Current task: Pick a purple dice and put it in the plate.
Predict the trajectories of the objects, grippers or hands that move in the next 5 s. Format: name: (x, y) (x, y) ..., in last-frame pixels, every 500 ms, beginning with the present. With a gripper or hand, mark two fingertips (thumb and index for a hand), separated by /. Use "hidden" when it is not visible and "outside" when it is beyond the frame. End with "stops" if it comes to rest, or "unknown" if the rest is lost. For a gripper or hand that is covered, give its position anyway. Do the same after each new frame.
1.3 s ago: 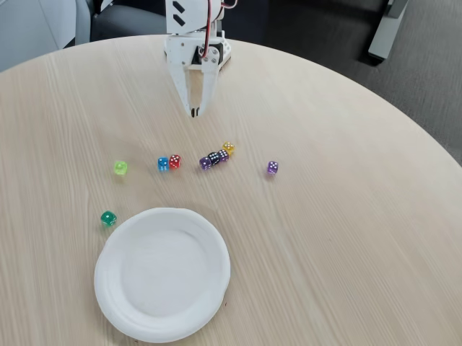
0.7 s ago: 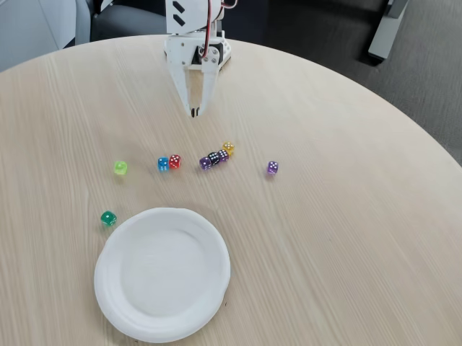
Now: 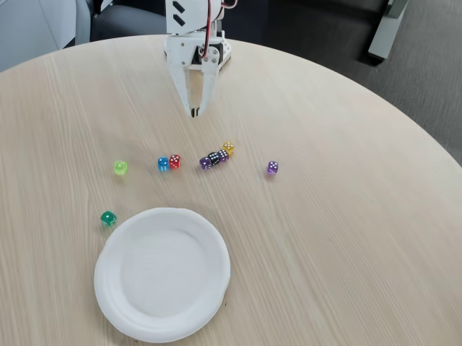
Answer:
gripper: (200, 115)/(199, 115) (200, 116)/(196, 115) (199, 115)/(199, 115) (199, 113)/(199, 113) (198, 115)/(198, 115) (199, 133)/(199, 133) (198, 118)/(198, 118) (197, 157)/(197, 157) (196, 170)/(195, 169) (196, 170)/(193, 167) (194, 171)/(191, 166)

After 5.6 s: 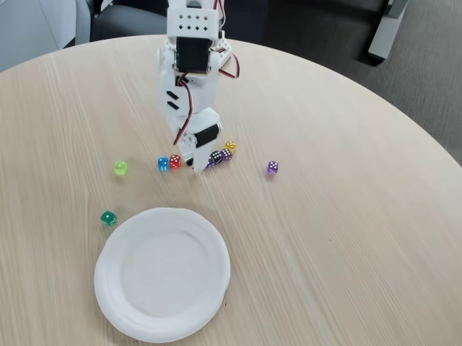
purple die: (209, 163) (211, 163) (219, 162) (226, 162) (236, 163) (242, 164) stops
black die: (217, 157) (217, 157) (220, 154) (222, 152) (222, 149) (222, 148) (222, 148) (222, 148) hidden hidden hidden
purple die: (226, 154) (226, 154) (228, 154) (231, 153) (238, 149) (241, 147) (241, 147) (240, 148) hidden hidden hidden
gripper: (185, 170)/(182, 164) (203, 171)/(200, 166) (228, 168)/(222, 163) (233, 167)/(219, 156) (249, 163)/(234, 153) (249, 163)/(236, 153) (237, 166)/(225, 155) (228, 168)/(218, 156) (221, 170)/(212, 158) (233, 168)/(223, 156) (246, 164)/(234, 153)

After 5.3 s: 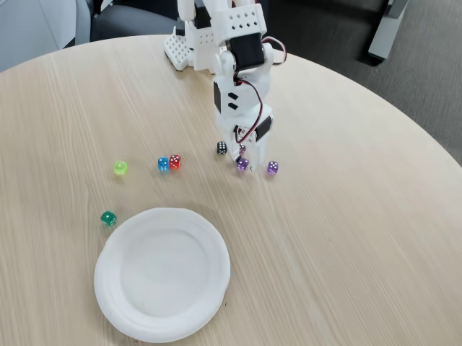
purple die: (243, 164) (240, 163) (263, 160) (268, 154) (214, 154) (160, 162) (167, 188) (164, 212) (171, 207) (173, 205) (171, 209)
human hand: outside outside outside outside outside outside (420, 339)/(372, 343) (407, 335)/(357, 343) (410, 343)/(362, 345) (403, 337)/(352, 345) (399, 330)/(347, 341)
gripper: (247, 164)/(236, 155) (246, 163)/(243, 160) (264, 166)/(261, 164) (272, 164)/(268, 163) (233, 161)/(229, 159) (153, 158)/(151, 156) (168, 196)/(166, 193) (169, 218)/(165, 216) (176, 212)/(172, 209) stops

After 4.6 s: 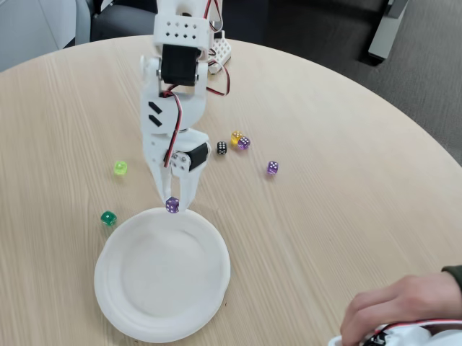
purple die: (173, 205) (171, 210) (170, 215) (168, 238) (167, 259) (167, 263) stops
human hand: (401, 335)/(349, 345) (399, 329)/(346, 340) (397, 322)/(343, 336) (400, 329)/(345, 343) (427, 342)/(380, 345) outside outside outside outside outside outside
gripper: (177, 211)/(173, 208) (176, 215)/(172, 213) (176, 219)/(171, 217) (174, 224)/(161, 219) (173, 221)/(173, 221) (178, 169)/(178, 169) (181, 59)/(181, 59) (188, 98)/(188, 98) (191, 117)/(190, 117) stops

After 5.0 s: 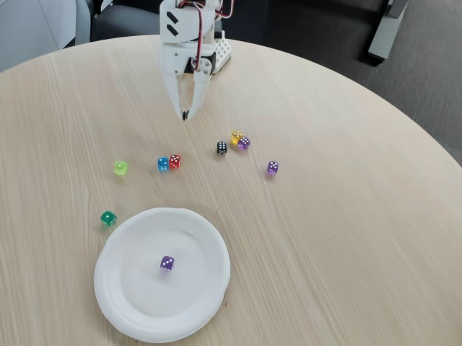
gripper: (192, 118)/(192, 118) (205, 118)/(205, 118) stops

